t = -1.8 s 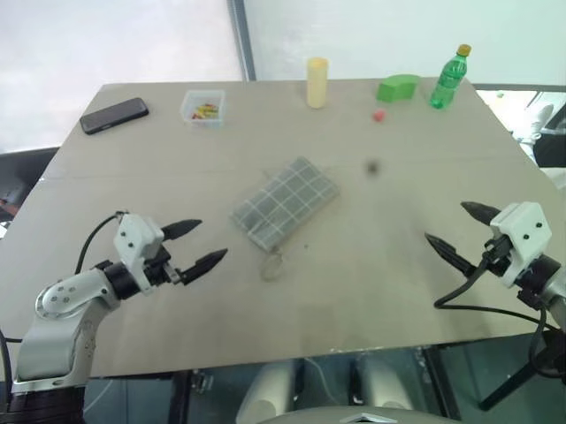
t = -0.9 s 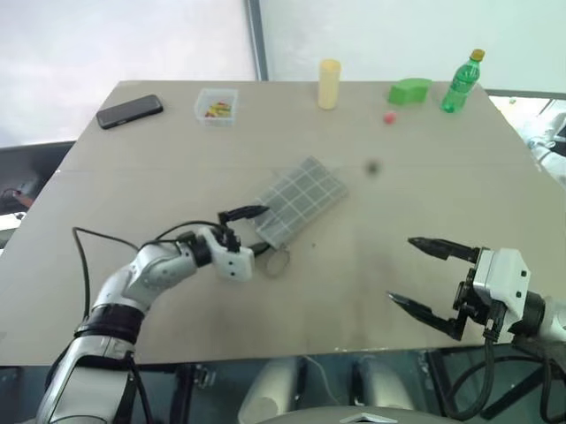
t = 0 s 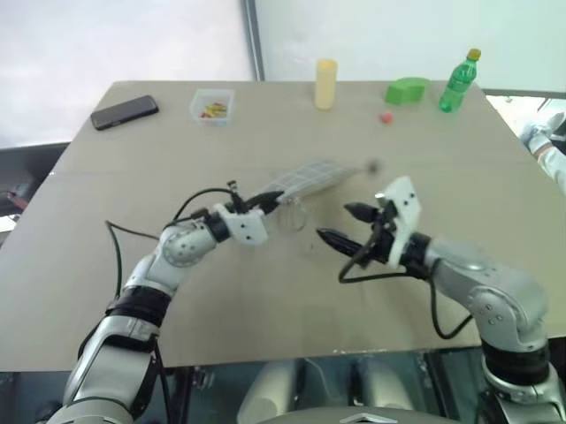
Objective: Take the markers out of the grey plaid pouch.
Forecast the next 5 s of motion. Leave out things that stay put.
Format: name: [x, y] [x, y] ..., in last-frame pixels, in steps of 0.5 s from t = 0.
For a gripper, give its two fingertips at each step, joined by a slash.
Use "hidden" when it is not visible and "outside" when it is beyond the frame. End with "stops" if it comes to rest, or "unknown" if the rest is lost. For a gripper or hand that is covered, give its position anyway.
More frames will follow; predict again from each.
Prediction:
grey plaid pouch: [306, 180] [311, 183] [318, 189] [322, 190] [325, 188] [327, 191] [328, 201] [350, 191] [347, 231] [345, 237] [345, 230]
left gripper: [285, 191]/[282, 200] [291, 192]/[287, 202] [290, 203]/[286, 212] [288, 204]/[287, 212] [287, 201]/[289, 209] [286, 199]/[291, 206] [292, 202]/[296, 208] [316, 201]/[320, 205] [316, 234]/[318, 238] [314, 237]/[315, 240] [312, 231]/[313, 234]
right gripper: [343, 206]/[316, 230] [313, 209]/[303, 217] [382, 187]/[378, 190] [375, 183]/[367, 188] [344, 186]/[331, 193] [321, 189]/[310, 196] [316, 193]/[312, 201] [346, 186]/[340, 194] [341, 224]/[337, 230] [341, 228]/[337, 235] [344, 221]/[338, 228]

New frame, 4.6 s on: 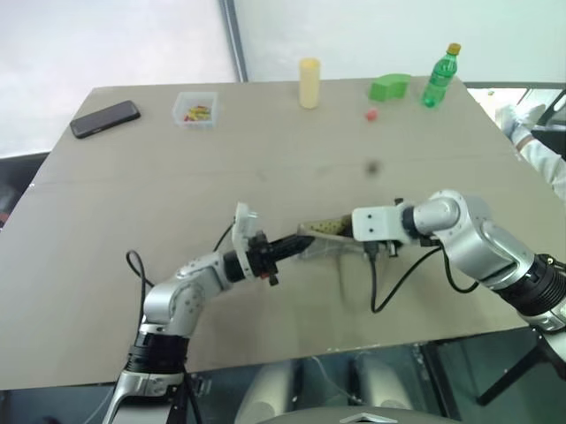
grey plaid pouch: [345, 237] [345, 228] [347, 229] [347, 221] [366, 234] [356, 250] [353, 249] [349, 247] [350, 217] [319, 192] [333, 199]
black marker with red cap: hidden hidden hidden hidden hidden hidden hidden hidden hidden [426, 224] [435, 204]
left gripper: [313, 236]/[315, 239] [311, 230]/[313, 233] [313, 231]/[316, 236] [316, 231]/[318, 236] [329, 235]/[331, 238] [324, 246]/[325, 249] [320, 252]/[322, 256] [318, 250]/[320, 254] [313, 235]/[316, 241] [299, 217]/[304, 222] [306, 227]/[311, 232]
right gripper: [341, 227]/[337, 234] [345, 219]/[339, 227] [339, 227]/[334, 232] [338, 223]/[334, 230] [376, 215]/[365, 225] [360, 232]/[356, 239] [346, 240]/[342, 247] [347, 241]/[344, 248] [370, 231]/[368, 235] [422, 224]/[418, 229] [438, 195]/[426, 203]

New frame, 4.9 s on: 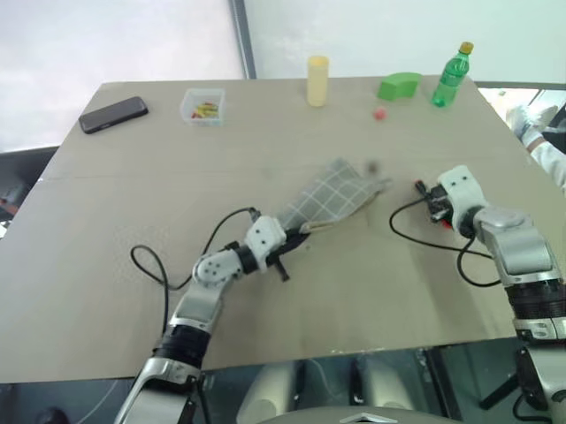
grey plaid pouch: [331, 198] [343, 202] [354, 224] [357, 238] [356, 232] [352, 228] [351, 235] [351, 240] [346, 240] [342, 240] [343, 237]
left gripper: [305, 228]/[310, 233] [310, 222]/[313, 226] [313, 237]/[316, 241] [319, 251]/[321, 255] [325, 245]/[327, 253] [326, 242]/[329, 252] [324, 252]/[327, 261] [323, 257]/[325, 266] [318, 253]/[321, 262] [313, 250]/[317, 258] [314, 244]/[317, 251]
right gripper: [437, 198]/[429, 203] [441, 181]/[416, 203] [422, 195]/[402, 215] [377, 229]/[368, 239] [354, 235]/[344, 246] [350, 229]/[338, 245] [350, 235]/[339, 251] [350, 238]/[341, 254] [347, 238]/[340, 252] [345, 238]/[338, 249] [346, 236]/[340, 244]

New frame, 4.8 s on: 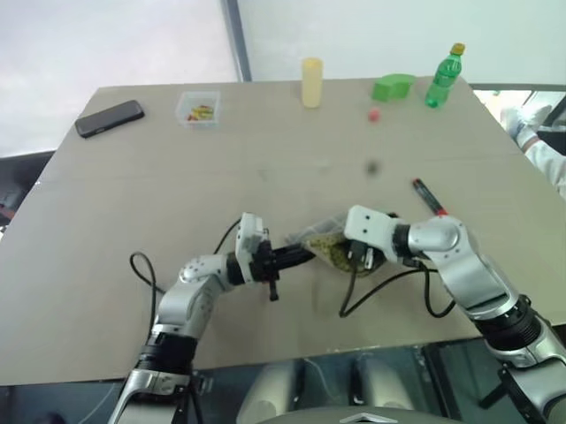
grey plaid pouch: [341, 239] [345, 232] [350, 225] [359, 221] [361, 214] [354, 187] [346, 176] [341, 164] [313, 181] [274, 196] [252, 201]
green highlighter: hidden hidden hidden hidden [364, 218] [355, 174] [366, 115] [385, 62] [425, 135] [471, 203] [454, 214]
left gripper: [313, 247]/[317, 255] [314, 238]/[318, 245] [316, 228]/[319, 234] [323, 220]/[326, 226] [319, 212]/[324, 217] [308, 197]/[312, 202] [302, 177]/[306, 182] [300, 168]/[304, 174] [278, 188]/[281, 194] [246, 220]/[249, 227] [225, 228]/[229, 236]
right gripper: [346, 238]/[340, 247] [346, 233]/[340, 240] [347, 227]/[341, 233] [362, 224]/[356, 229] [367, 212]/[359, 223] [362, 168]/[351, 179] [371, 113]/[363, 113] [392, 54]/[384, 56] [426, 134]/[418, 140] [470, 200]/[461, 210] [452, 201]/[437, 202]

